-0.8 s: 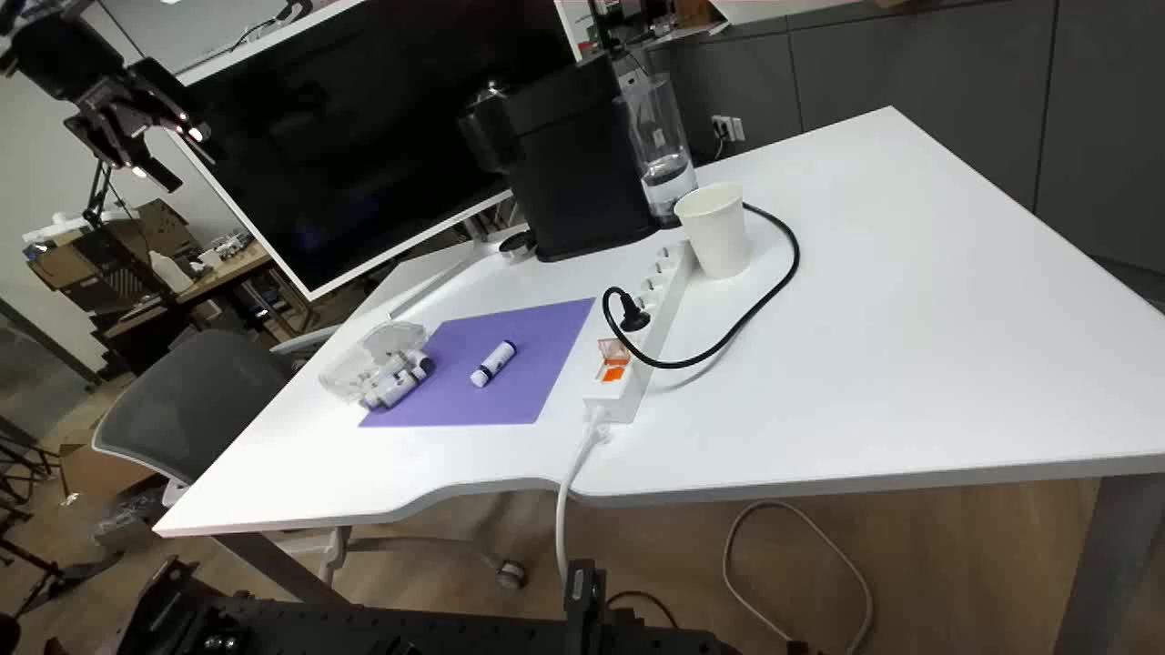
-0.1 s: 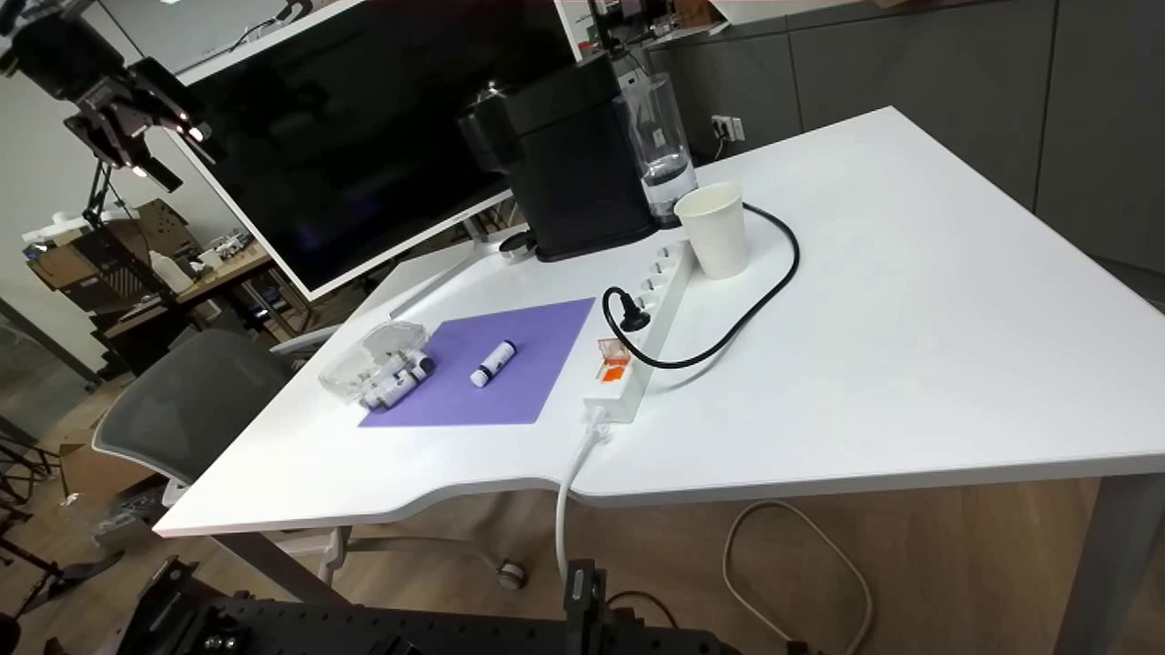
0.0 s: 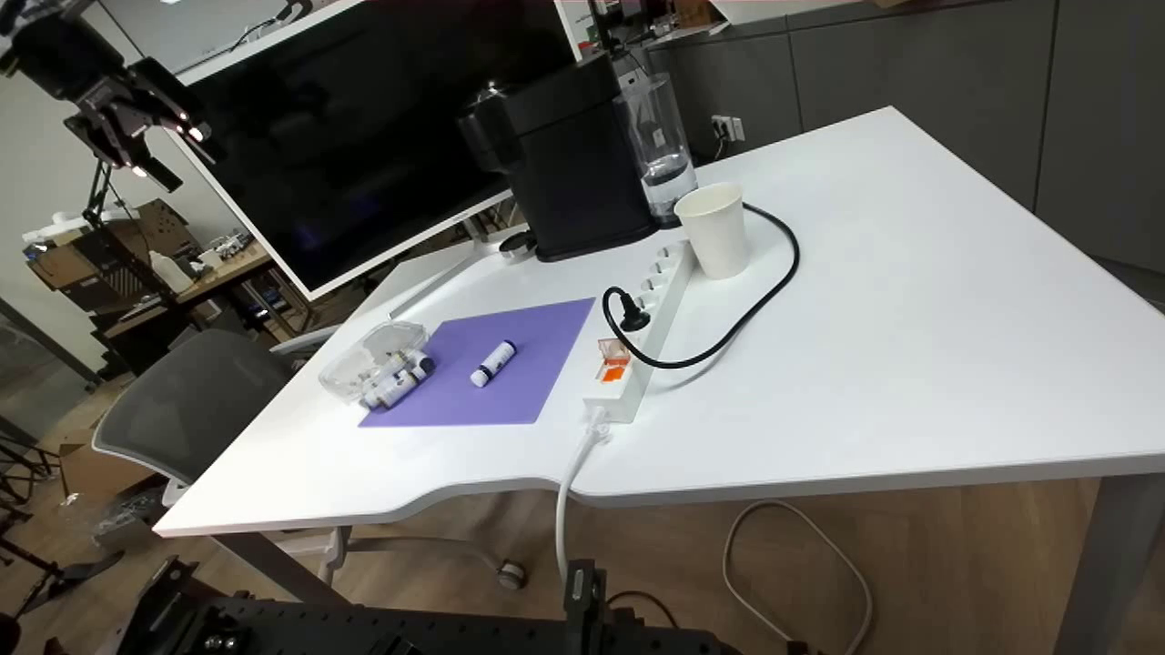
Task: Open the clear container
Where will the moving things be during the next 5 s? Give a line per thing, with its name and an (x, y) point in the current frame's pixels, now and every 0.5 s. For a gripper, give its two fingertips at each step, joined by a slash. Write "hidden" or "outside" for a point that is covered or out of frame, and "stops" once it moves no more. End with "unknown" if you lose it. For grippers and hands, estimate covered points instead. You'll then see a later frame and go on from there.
clear plastic lid: (371, 353) (371, 353) (371, 353) (371, 353) (371, 353) (371, 353) (371, 353) (371, 353) (371, 353) (373, 348) (379, 331)
gripper: (222, 159)/(178, 185) (244, 185)/(202, 222) (297, 259)/(255, 305) (314, 276)/(273, 323) (323, 301)/(283, 351) (352, 329)/(315, 382) (371, 352)/(334, 406) (380, 351)/(346, 406) (383, 342)/(353, 396) (380, 338)/(352, 392) (369, 312)/(347, 366)

